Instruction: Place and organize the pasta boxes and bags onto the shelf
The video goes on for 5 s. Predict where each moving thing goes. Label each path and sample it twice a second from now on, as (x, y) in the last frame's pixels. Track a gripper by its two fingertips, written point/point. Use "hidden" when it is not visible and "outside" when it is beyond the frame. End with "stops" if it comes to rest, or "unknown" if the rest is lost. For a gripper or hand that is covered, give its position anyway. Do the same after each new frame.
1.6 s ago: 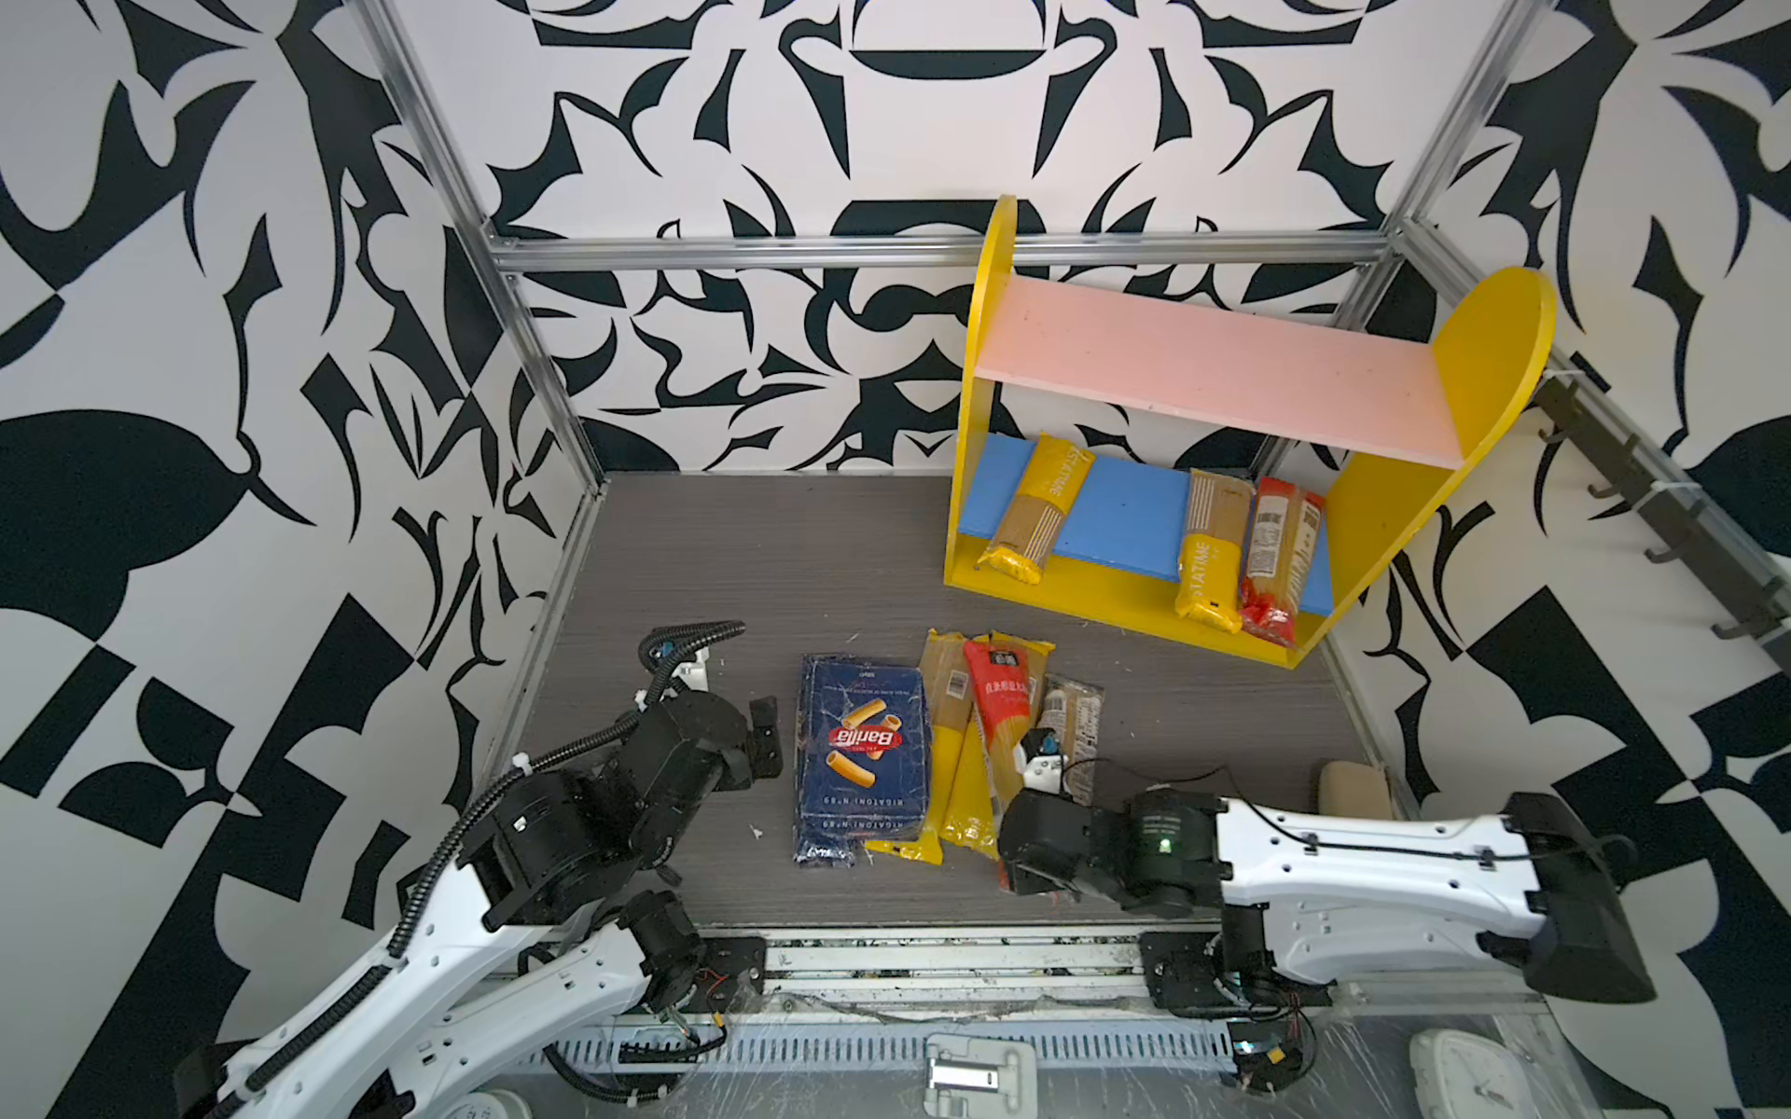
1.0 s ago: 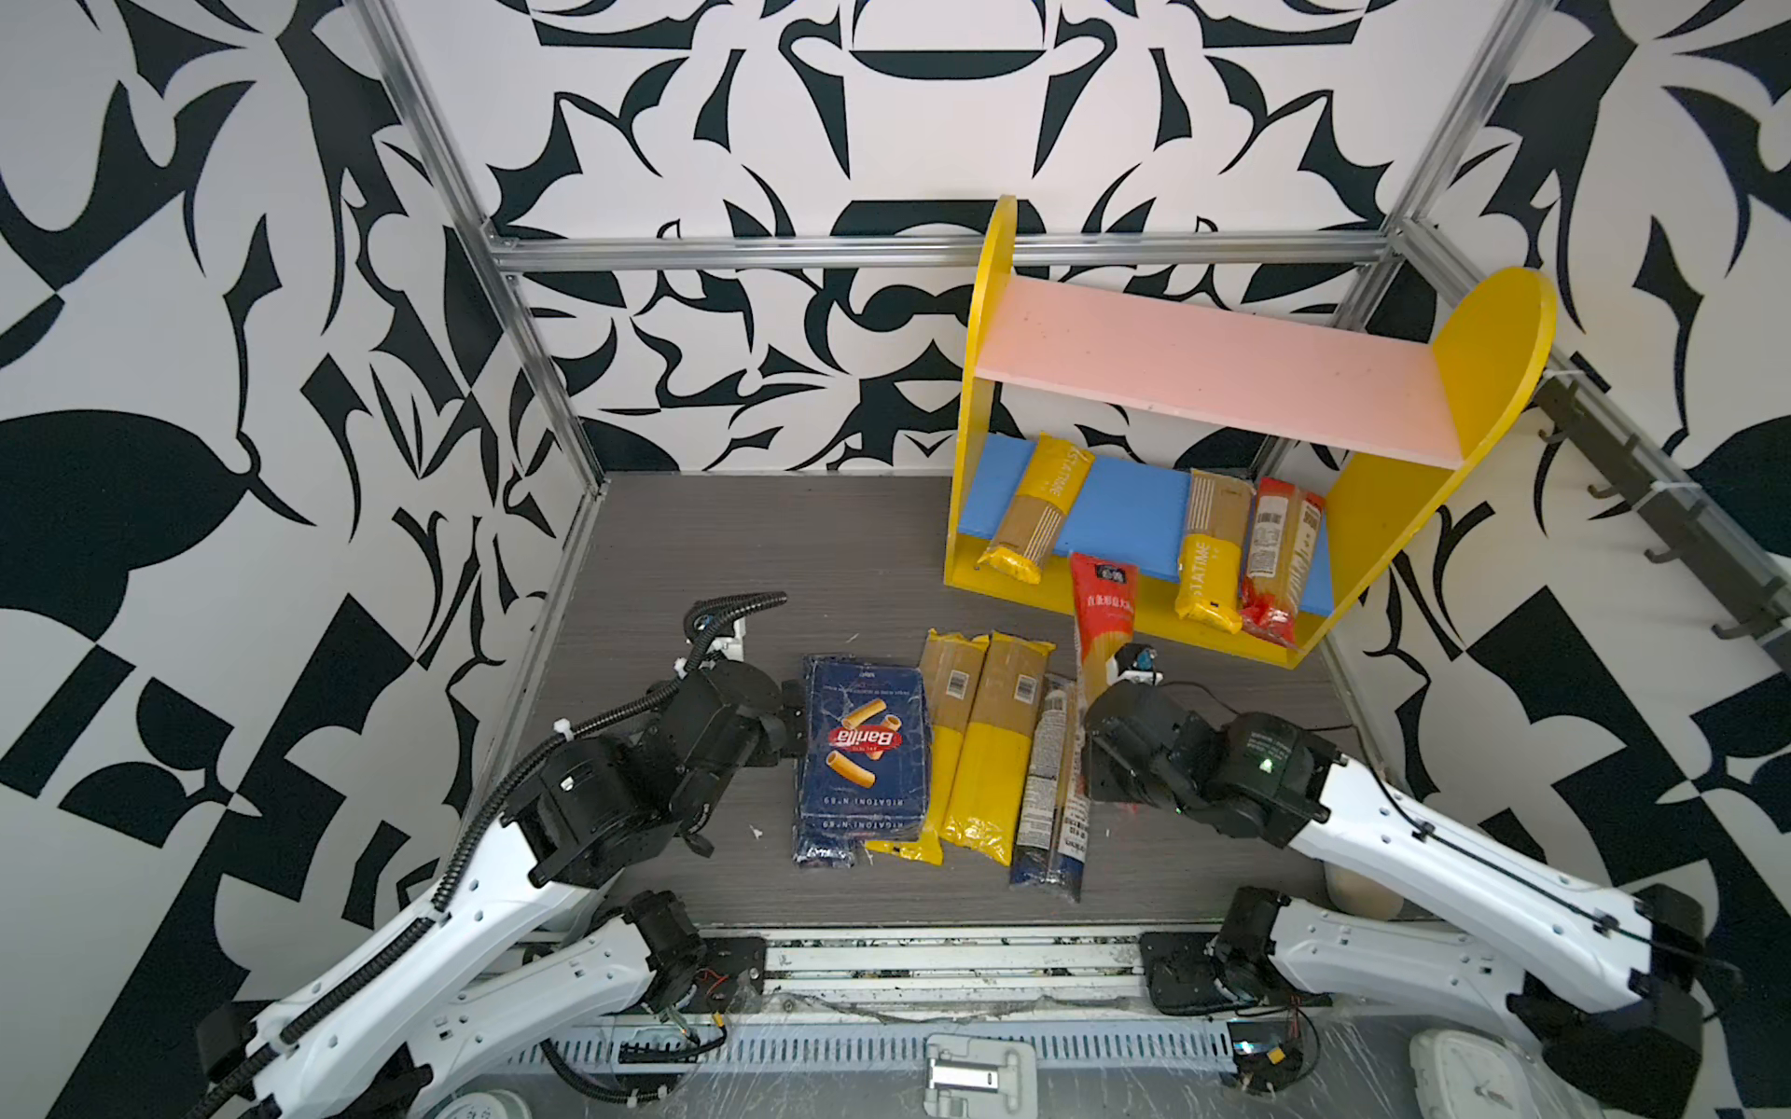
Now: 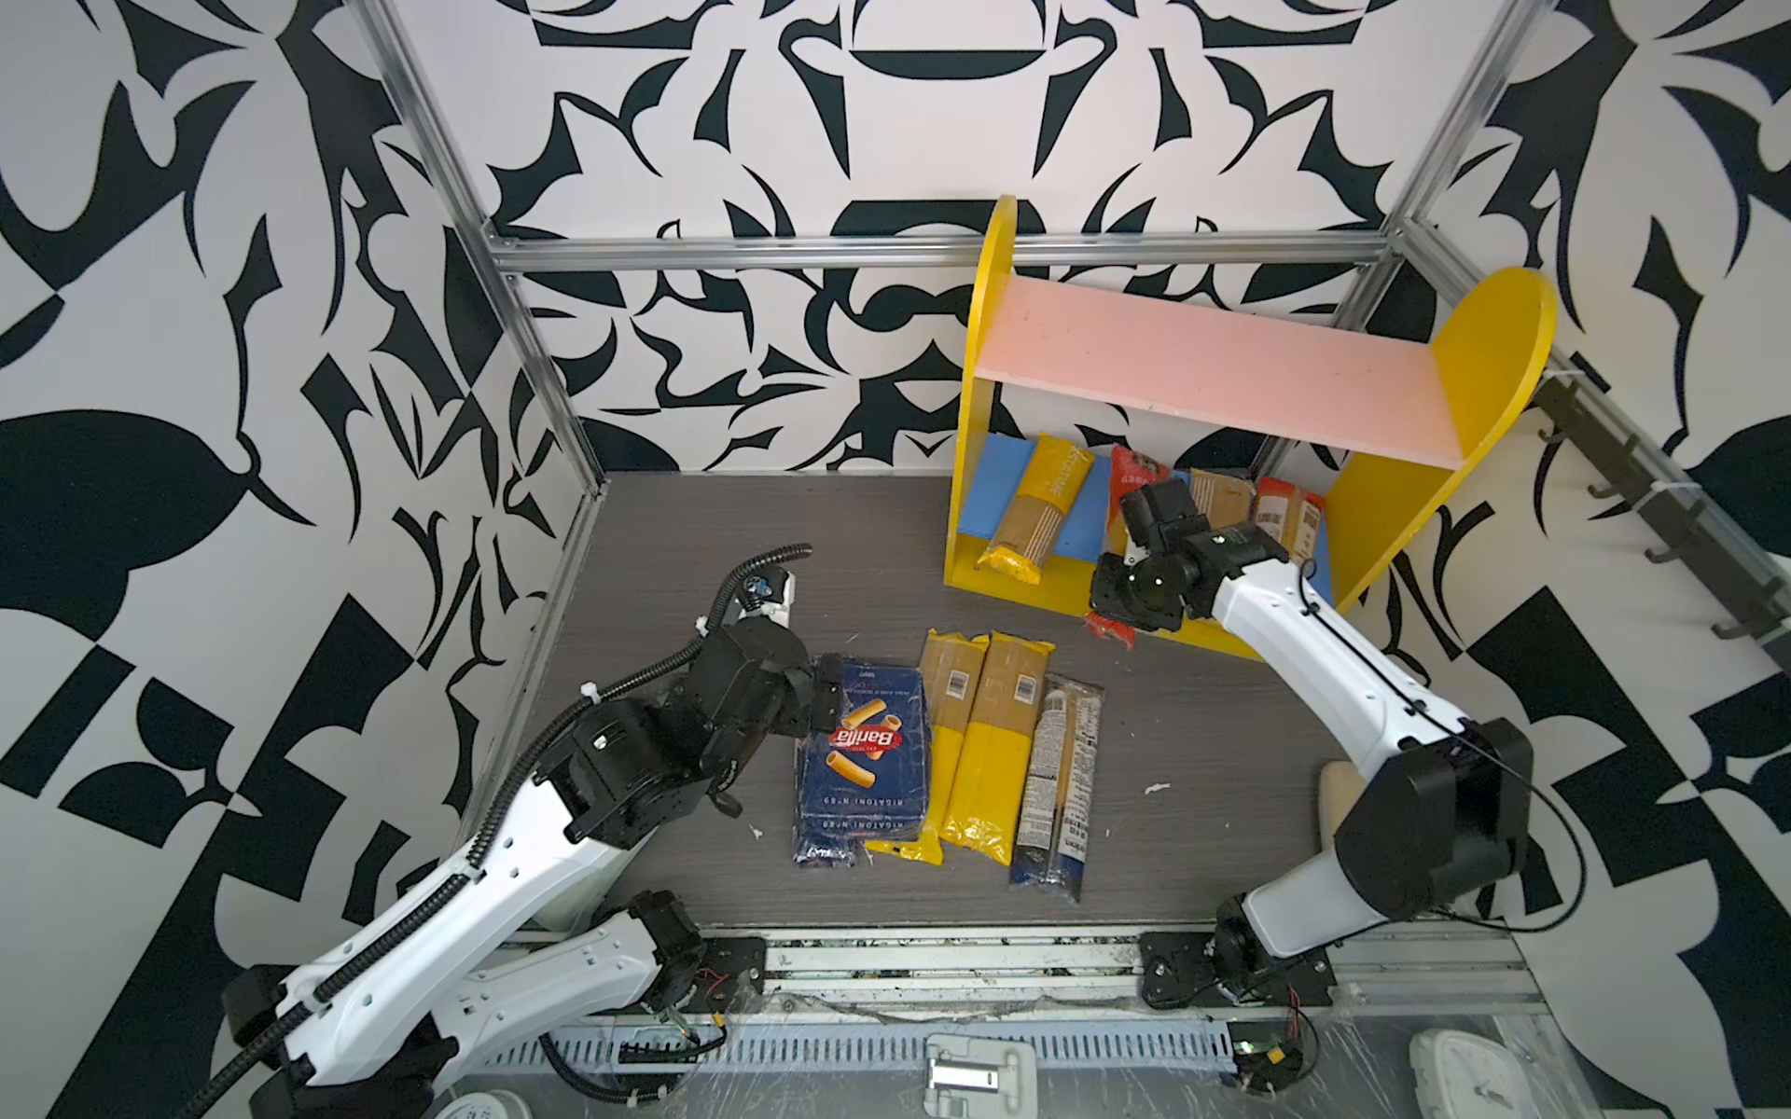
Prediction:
red spaghetti bag: (1128, 540) (1106, 518) (1084, 496) (1066, 478) (1079, 481) (1072, 494) stops
robot's left gripper: (750, 643)/(839, 660) (862, 603)/(942, 635) (867, 601)/(946, 635) (847, 599)/(928, 631) (834, 600)/(917, 630) (828, 601)/(912, 629) (799, 611)/(884, 636) (770, 638)/(855, 655) (759, 672)/(844, 684) (756, 685)/(839, 694) (753, 688)/(837, 695)
robot's right gripper: (1097, 601)/(1116, 606) (1076, 564)/(1094, 570) (1047, 536)/(1063, 543) (1036, 523)/(1051, 532) (1052, 530)/(1069, 537) (1041, 523)/(1102, 543) (1064, 520)/(1128, 543) (1038, 617)/(1108, 629) (1041, 766)/(1117, 768) (1024, 826)/(1104, 828) (1019, 843)/(1096, 849)

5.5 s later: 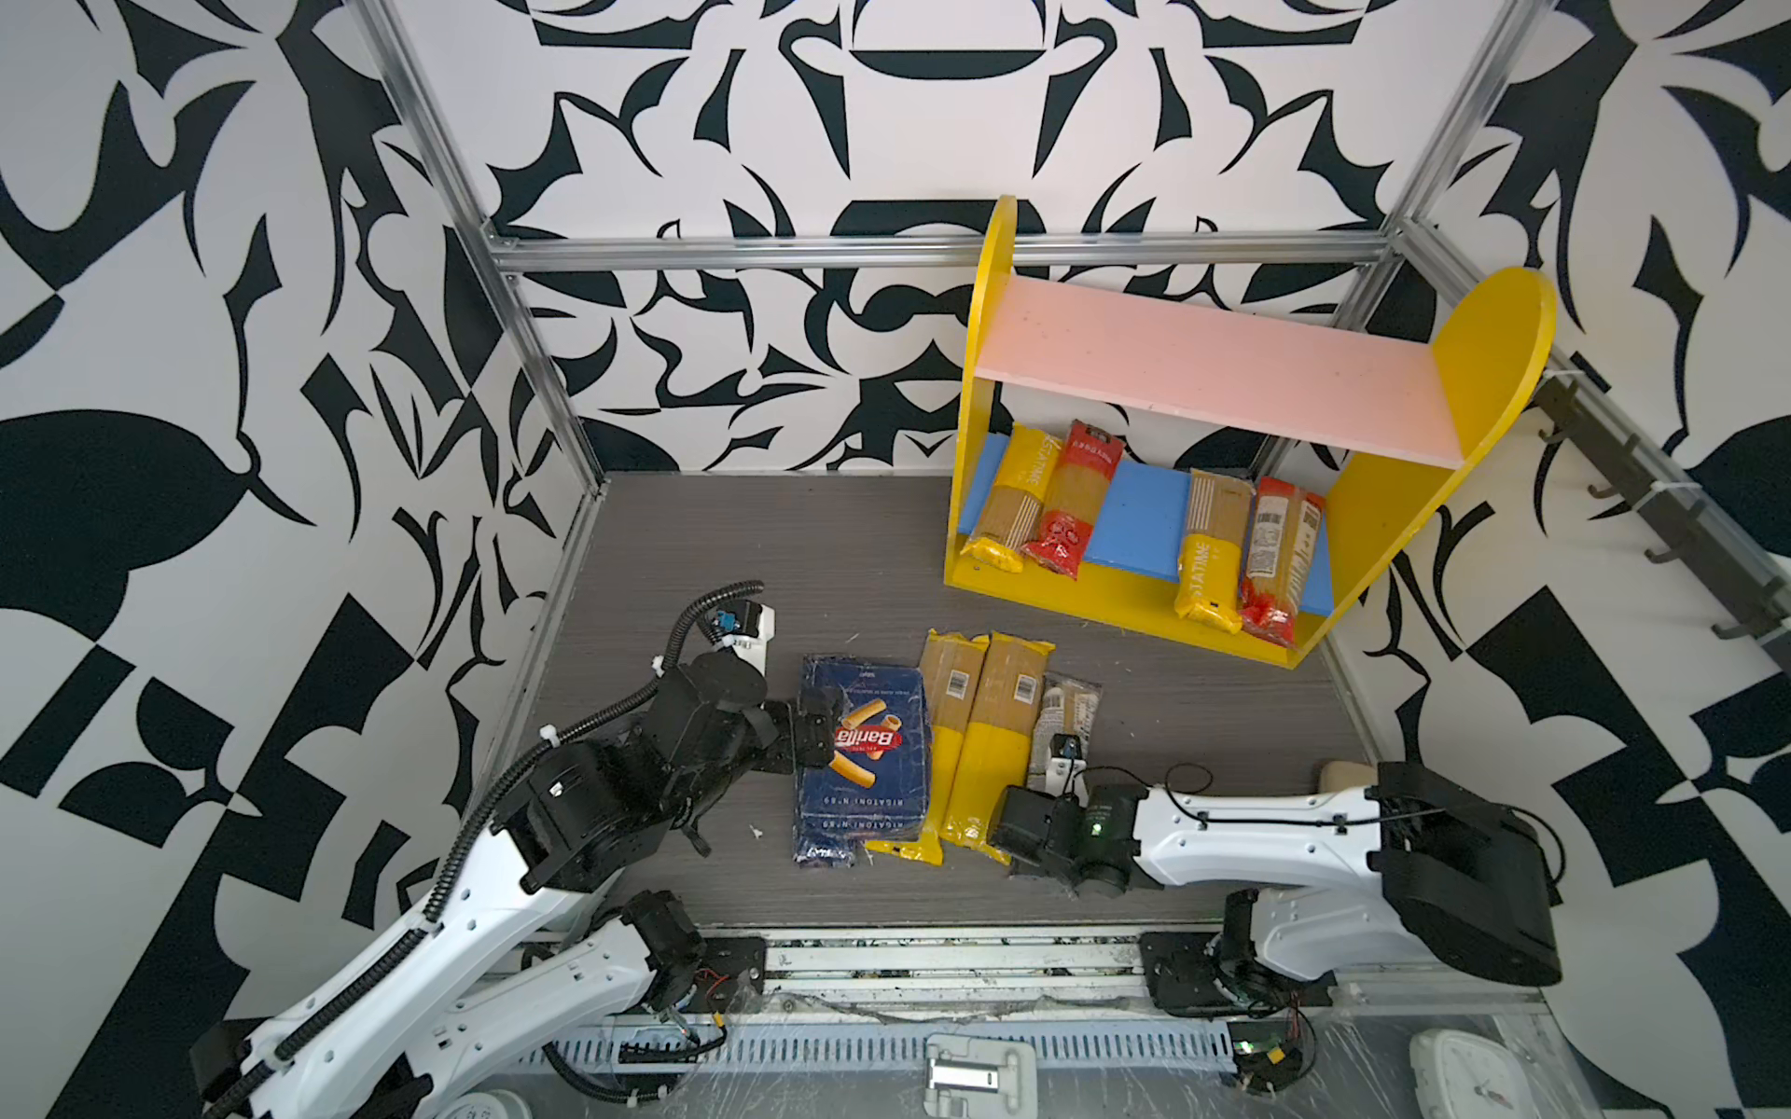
clear and navy spaghetti bag: (1055, 783) (1061, 786) (1089, 750) (1109, 699) (1129, 627) (1137, 580) (1139, 548) (1141, 525) stops
robot's left gripper: (757, 688)/(840, 696) (755, 686)/(839, 694) (764, 683)/(848, 691) (818, 666)/(899, 679) (865, 648)/(942, 665) (884, 627)/(961, 648) (889, 616)/(966, 643) (886, 609)/(963, 638) (886, 613)/(963, 643) (879, 613)/(956, 642) (847, 619)/(928, 644)
robot's right gripper: (1029, 838)/(1072, 842) (1047, 838)/(1069, 842) (1083, 820)/(1107, 823) (1098, 759)/(1123, 760) (1122, 689)/(1147, 692) (1125, 617)/(1149, 619) (1126, 584)/(1148, 587) (1128, 563)/(1150, 566) (1134, 547)/(1160, 551) (1123, 526)/(1170, 535) (1135, 547)/(1183, 560)

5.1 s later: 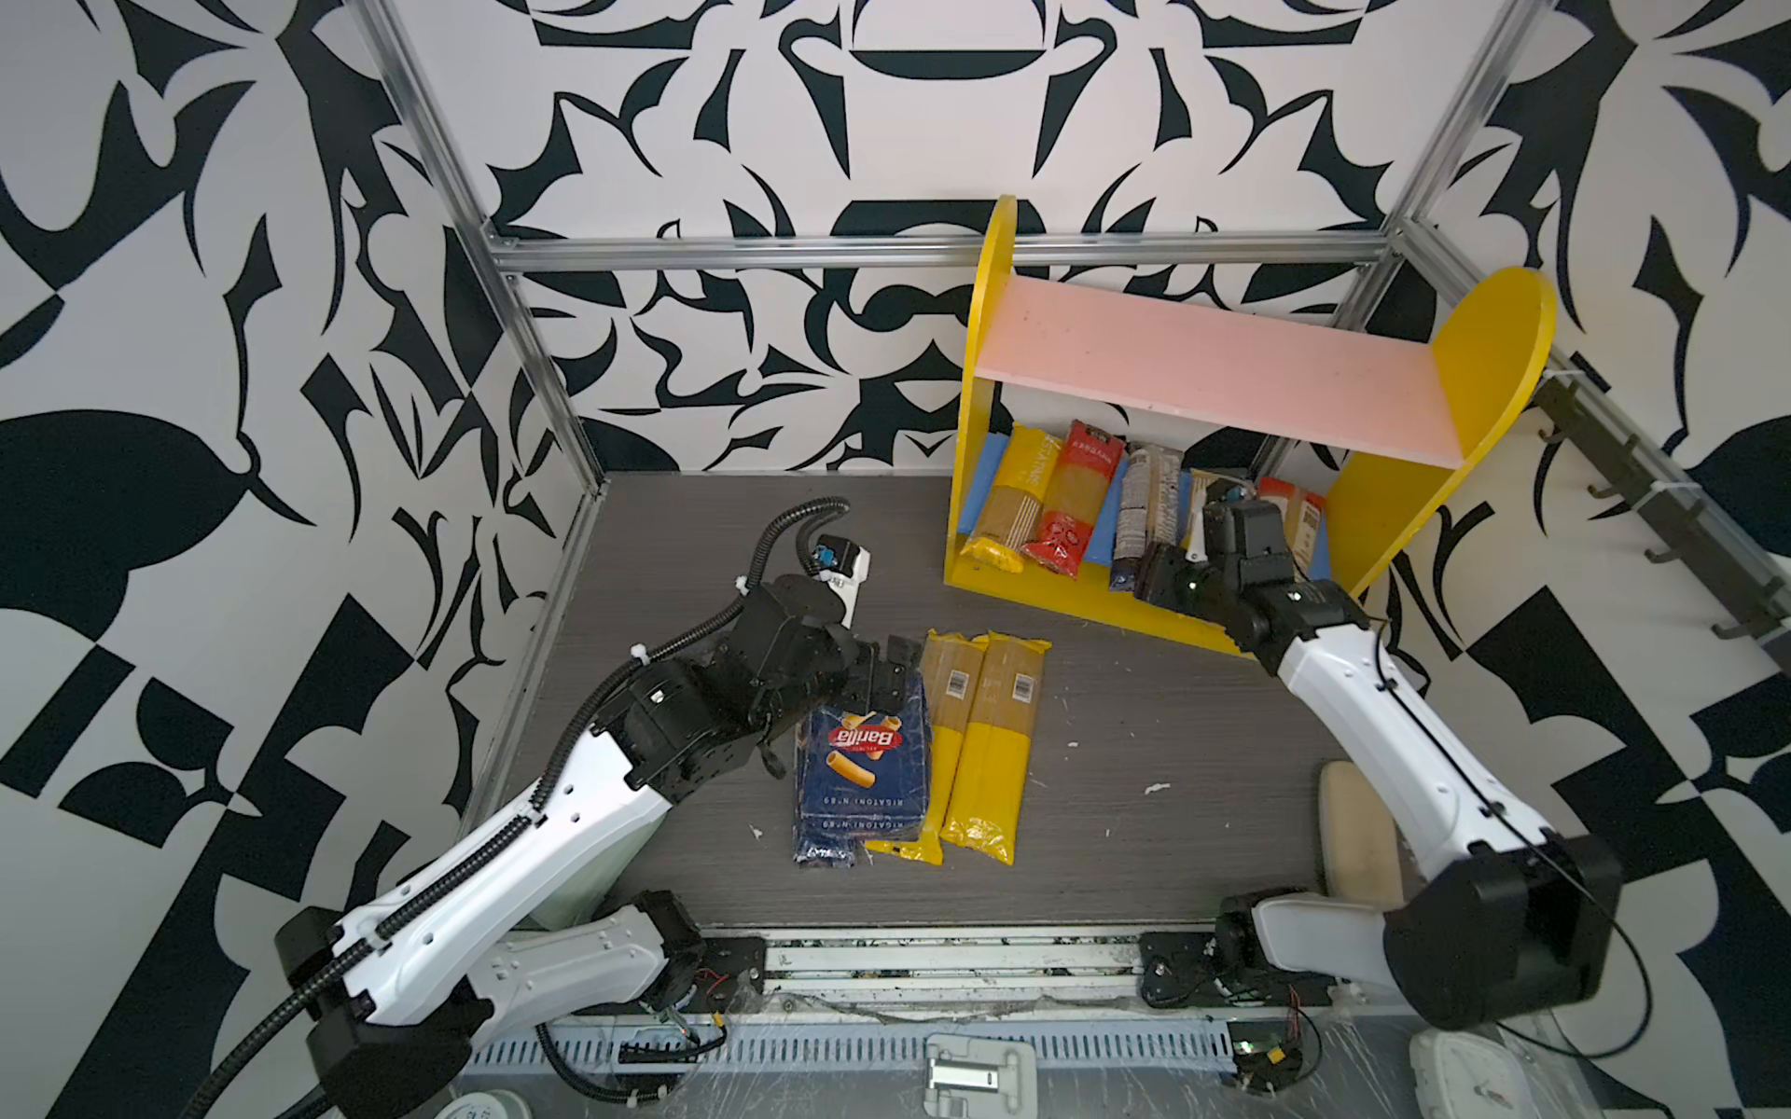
robot's left gripper: (836, 626)/(918, 649) (782, 687)/(863, 691) (780, 755)/(858, 750) (763, 765)/(839, 755) (750, 783)/(827, 773) (752, 803)/(826, 789) (755, 818)/(823, 798) (763, 817)/(831, 796) (776, 807)/(841, 785) (791, 794)/(850, 774) (809, 783)/(844, 772)
robot's right gripper: (1136, 566)/(1183, 580) (1078, 710)/(1128, 713) (1051, 799)/(1104, 797) (1028, 806)/(1086, 804) (969, 782)/(1023, 783) (910, 774)/(955, 778) (877, 768)/(910, 776) (867, 757)/(893, 771) (872, 751)/(896, 766) stops

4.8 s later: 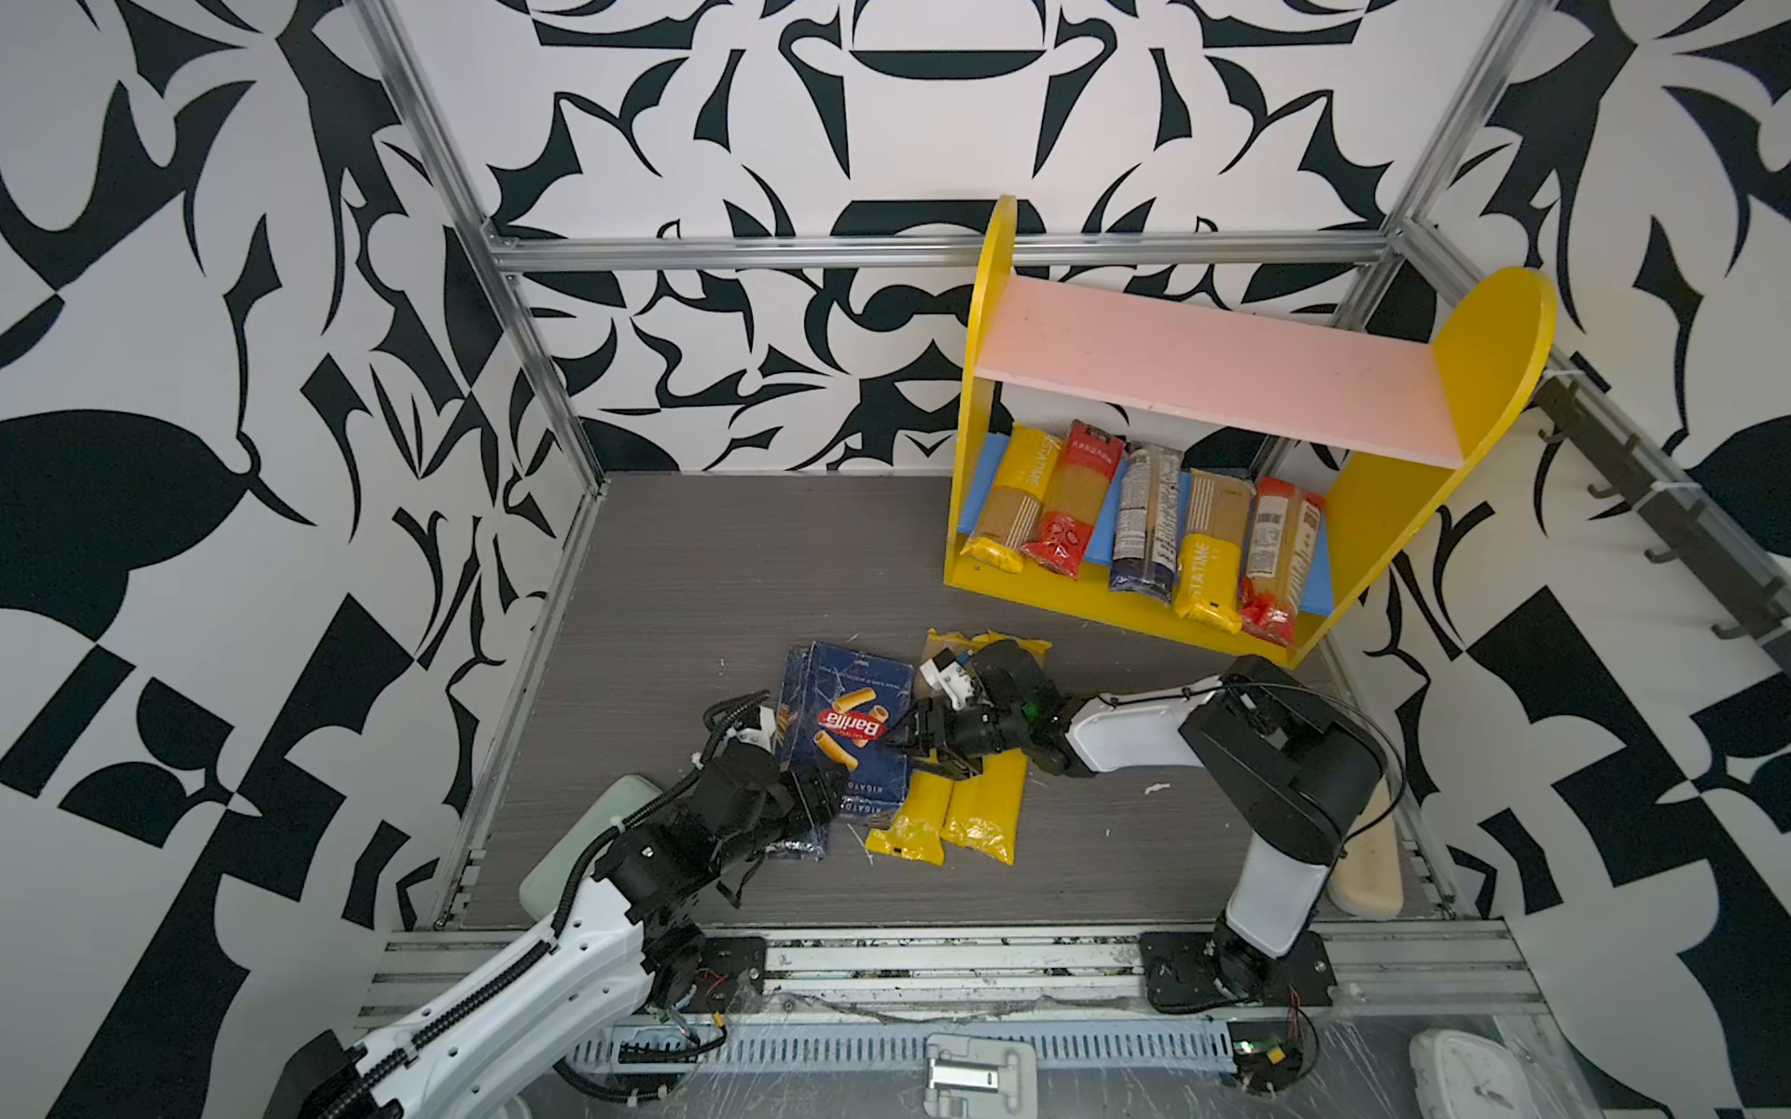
large blue Barilla pasta box: (851, 730) (865, 724) (866, 720) (880, 696) (896, 652) (949, 593) (1008, 539) (1054, 484) (1121, 403) (1146, 365) (1120, 296)
robot's left gripper: (799, 789)/(848, 773) (812, 773)/(843, 765) (813, 768)/(843, 761) (823, 737)/(853, 734) (828, 691)/(860, 690) (879, 623)/(912, 625) (934, 563)/(967, 564) (966, 513)/(998, 514) (1030, 427)/(1064, 426) (1064, 390)/(1098, 394) (1032, 327)/(1065, 329)
robot's right gripper: (878, 746)/(902, 762) (889, 738)/(919, 756) (924, 723)/(957, 736) (967, 724)/(1001, 736) (993, 742)/(1030, 752) (1007, 753)/(1045, 762) (1012, 760)/(1051, 769) (1017, 761)/(1058, 771) (1023, 759)/(1063, 767) (1040, 754)/(1082, 760) (1055, 749)/(1100, 754)

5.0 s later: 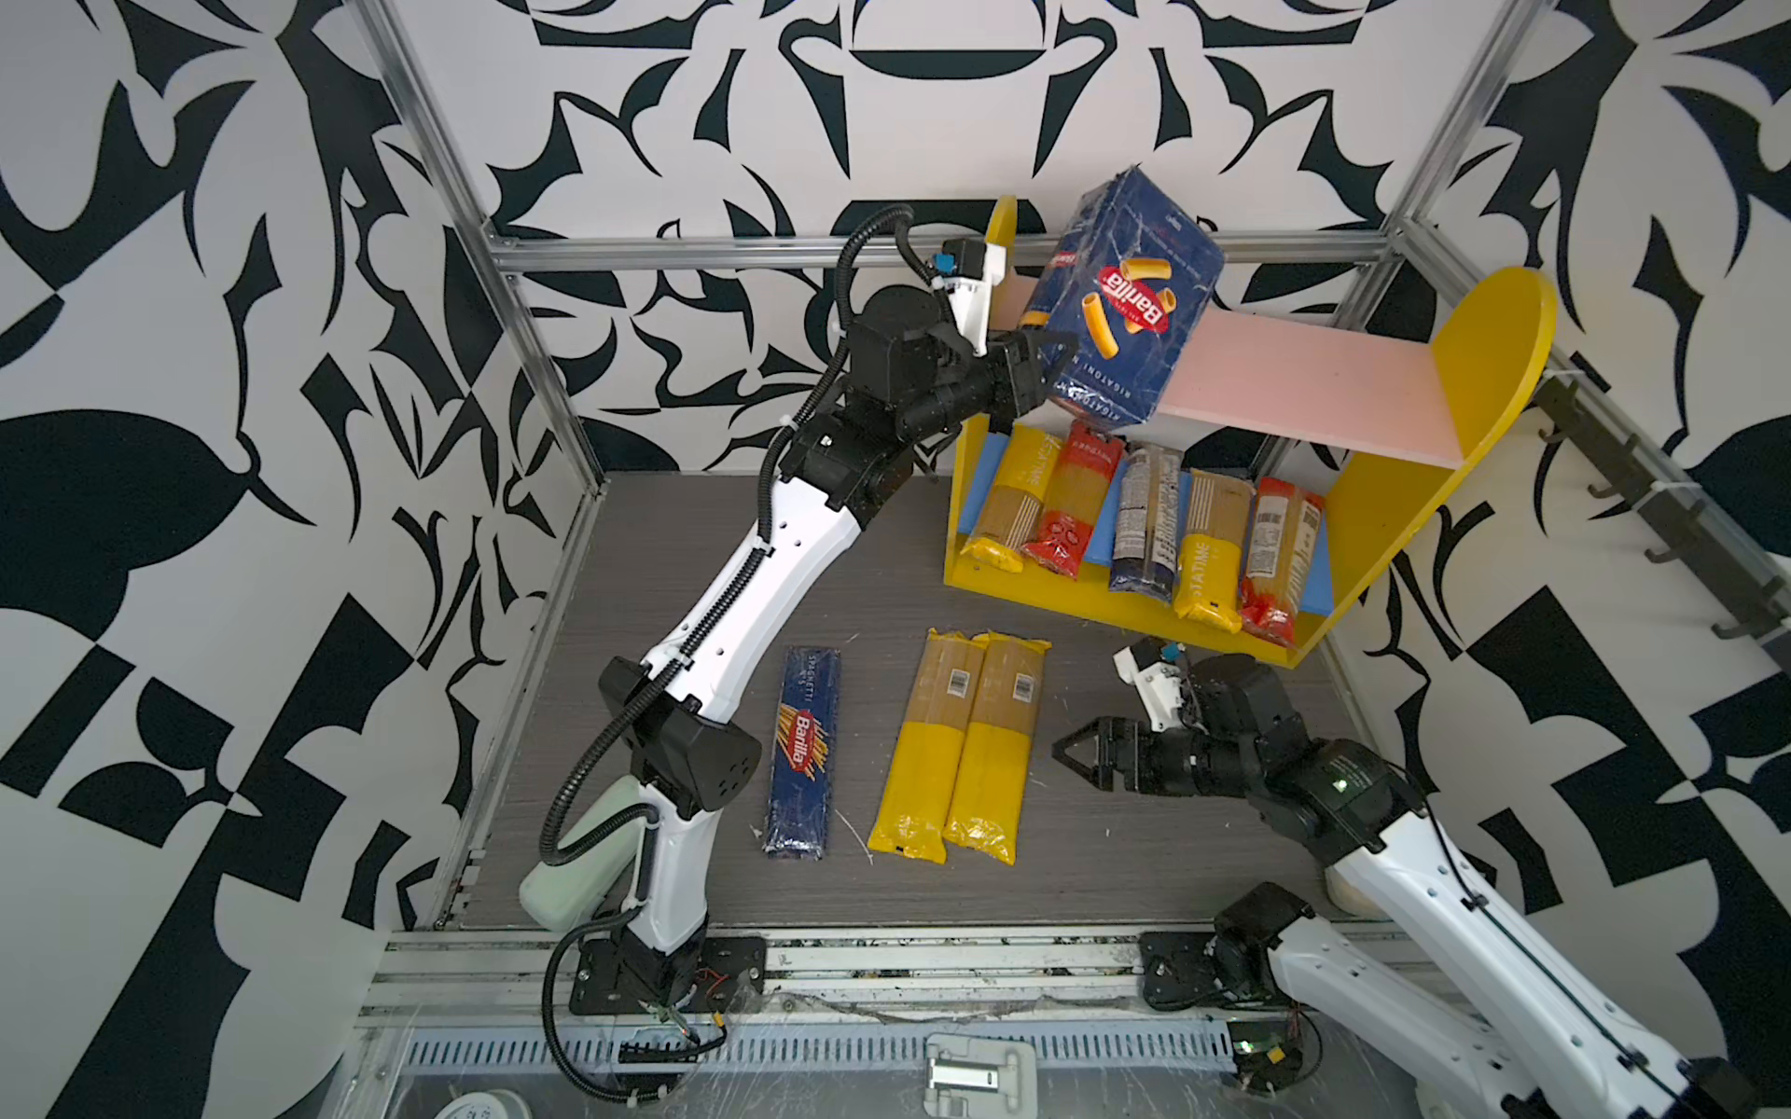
large blue Barilla pasta box: (1122, 299) (1091, 255) (1080, 297) (1080, 297) (1080, 298) (1061, 327) stops
robot's left gripper: (1037, 332)/(1070, 334) (1018, 295)/(1048, 292) (1005, 278)/(1049, 272) (1004, 269)/(1046, 260) (1005, 270)/(1051, 260) (987, 253)/(1046, 245) (973, 304)/(1042, 301) (810, 517)/(887, 511) (727, 699)/(798, 673) (729, 774)/(798, 741) (748, 822)/(825, 800)
robot's right gripper: (1055, 750)/(1099, 756) (1066, 749)/(1114, 754) (1067, 745)/(1117, 750) (1074, 747)/(1125, 752) (1075, 748)/(1127, 752) (1078, 747)/(1129, 751) (1084, 750)/(1137, 752) (1086, 769)/(1145, 774) (1064, 773)/(1121, 782) (1031, 774)/(1092, 779) (1022, 752)/(1082, 755)

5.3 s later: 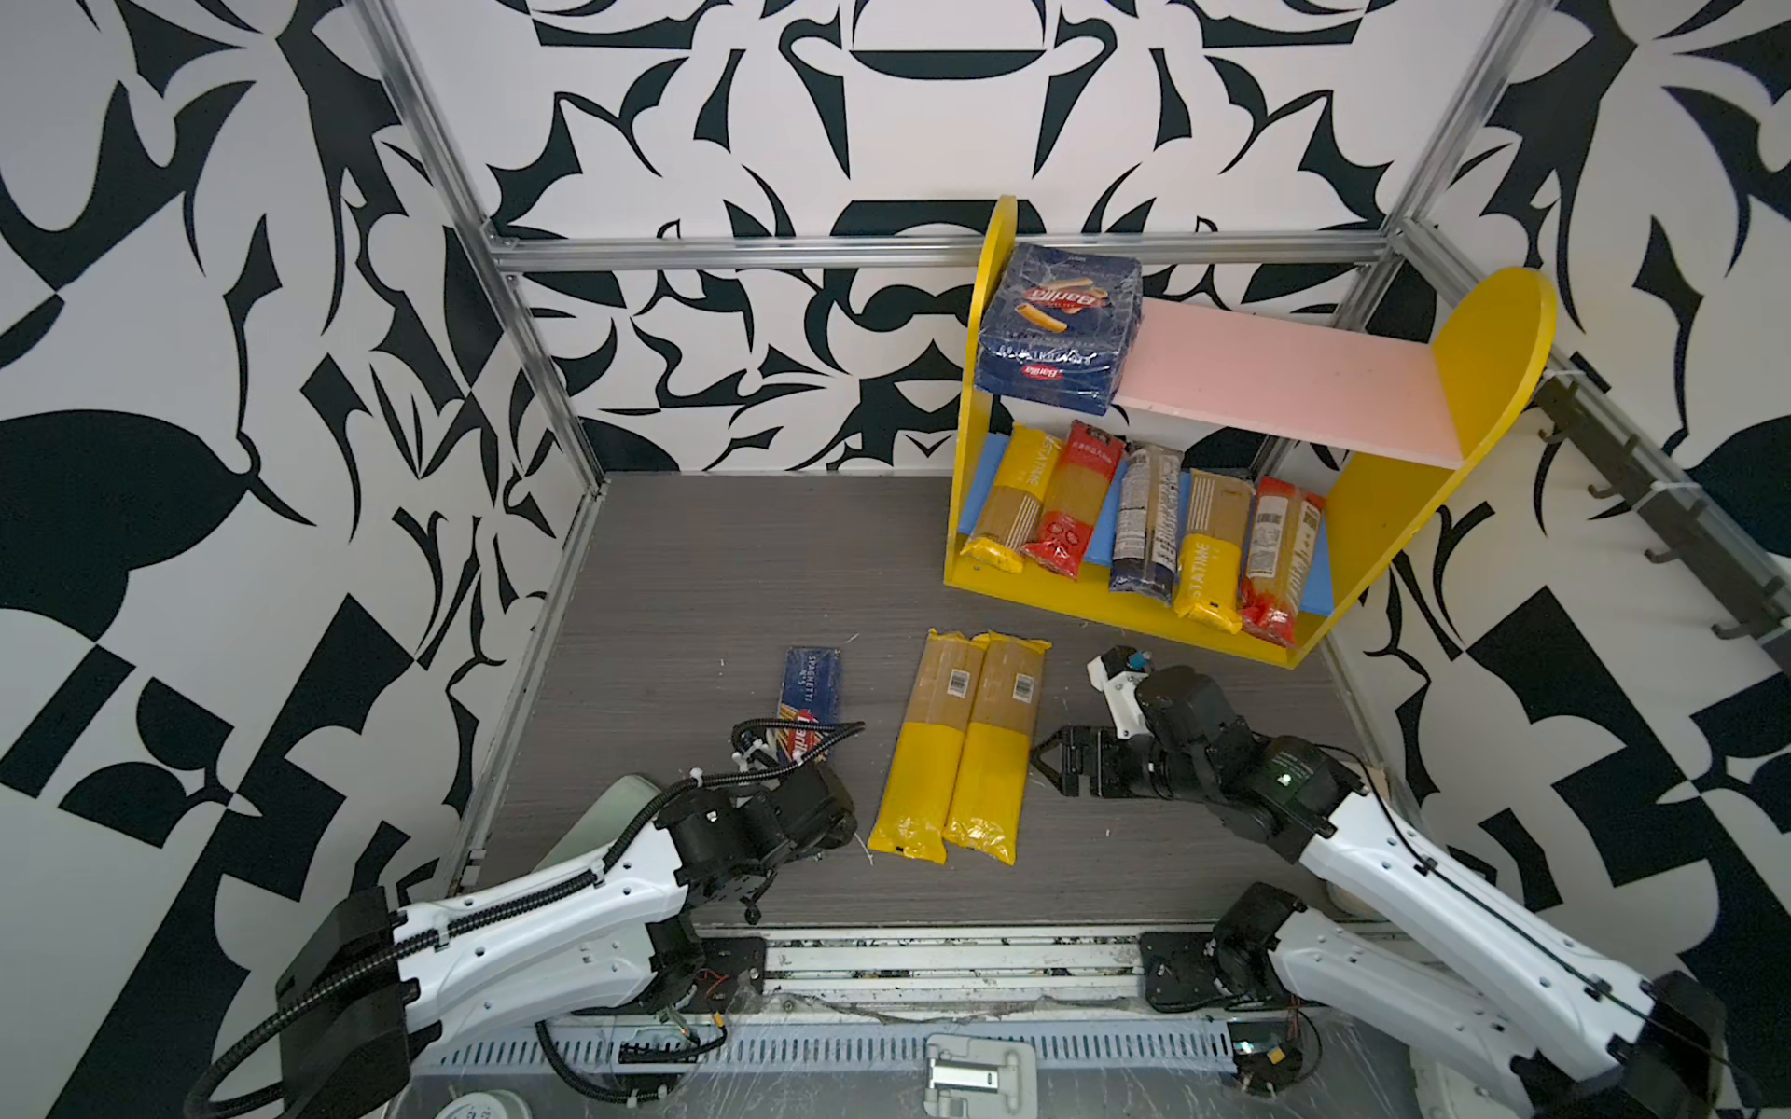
narrow blue Barilla spaghetti pack: (803, 753) (803, 753) (803, 753) (803, 753) (803, 753) (806, 751) (809, 749) (808, 749) (808, 745) (831, 691) (904, 613)
robot's left gripper: (754, 826)/(830, 804) (760, 829)/(835, 810) (763, 826)/(839, 808) (760, 832)/(836, 815) (760, 836)/(836, 822) (770, 829)/(846, 821) (785, 824)/(846, 818) (796, 820)/(835, 816) (787, 819)/(817, 817) (807, 766)/(840, 768) (866, 691)/(901, 699)
robot's right gripper: (1032, 757)/(1090, 759) (1039, 772)/(1099, 773) (1039, 773)/(1099, 774) (1041, 779)/(1102, 781) (1043, 784)/(1103, 786) (1050, 788)/(1109, 789) (1058, 797)/(1119, 799) (1063, 802)/(1124, 805) (1064, 802)/(1125, 805) (1061, 795)/(1122, 798) (1063, 780)/(1125, 783)

